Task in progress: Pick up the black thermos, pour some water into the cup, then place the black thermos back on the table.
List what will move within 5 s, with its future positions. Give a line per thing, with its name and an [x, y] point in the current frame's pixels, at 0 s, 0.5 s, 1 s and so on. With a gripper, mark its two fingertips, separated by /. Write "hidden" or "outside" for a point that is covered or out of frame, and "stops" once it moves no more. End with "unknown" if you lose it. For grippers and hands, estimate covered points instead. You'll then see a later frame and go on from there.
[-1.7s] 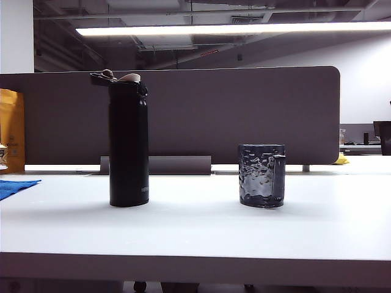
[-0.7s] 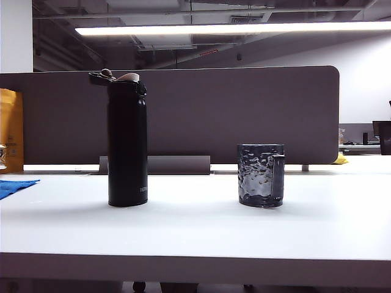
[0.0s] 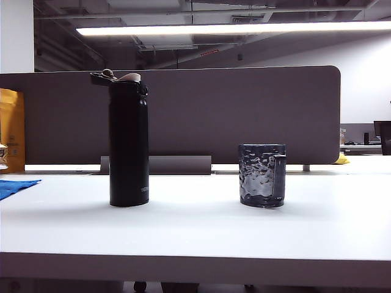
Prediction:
black thermos: [128, 140] [128, 140] [128, 140] [128, 140] [128, 140] [128, 140] [130, 140] [130, 140] [157, 117] [193, 110] [211, 113]
robot's left gripper: outside [16, 59]/[51, 30] [41, 108]/[81, 94] [82, 130]/[117, 123] [106, 136]/[138, 132] [113, 143]/[144, 141] [122, 149]/[153, 148] [125, 149]/[148, 148] [154, 115]/[175, 117] [193, 118]/[202, 141] [208, 106]/[206, 133]
robot's right gripper: outside outside [250, 2]/[289, 24] [246, 13]/[285, 33] [246, 14]/[285, 34] [246, 16]/[285, 36] [246, 19]/[285, 39] [246, 25]/[285, 44] [252, 40]/[291, 56] [295, 85]/[300, 86] [287, 117]/[289, 117]

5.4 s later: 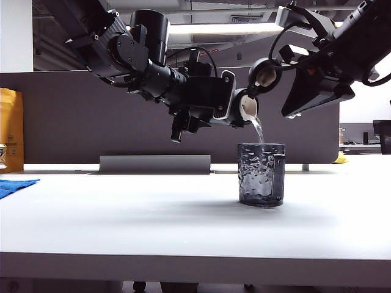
black thermos: [221, 106] [220, 104] [220, 102] [221, 101] [219, 97] [194, 108] [143, 117] [114, 134] [122, 140] stops
robot's left gripper: [217, 95]/[211, 123] [215, 85]/[208, 114] [217, 81]/[208, 110] [218, 80]/[209, 109] [211, 84]/[209, 113] [177, 116]/[198, 128] [113, 109]/[140, 106] [108, 147]/[135, 148] [110, 144]/[145, 143] [61, 103]/[63, 102] [60, 132]/[62, 131]
robot's right gripper: [279, 113]/[281, 113] [281, 120]/[283, 120] [286, 128]/[288, 128] [280, 118]/[282, 118] [281, 119]/[283, 119] [301, 54]/[303, 55] [300, 34]/[302, 35] [296, 46]/[298, 47] [295, 48]/[297, 48] [364, 36]/[366, 37] [379, 85]/[381, 86]

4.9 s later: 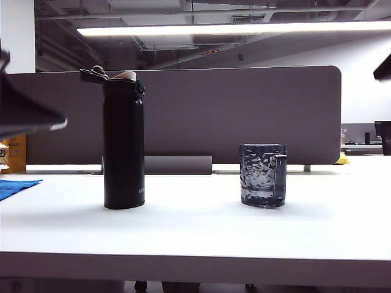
robot's left gripper: [62, 120]/[64, 118] [52, 161]/[54, 160] [34, 189]/[36, 189] [20, 214]/[23, 213] [15, 108]/[17, 108] outside outside outside outside outside outside
robot's right gripper: [377, 74]/[380, 75] [379, 120]/[382, 120] [385, 147]/[387, 148] [386, 151]/[388, 151] [387, 149]/[390, 150] [387, 149]/[390, 150] outside outside outside outside outside

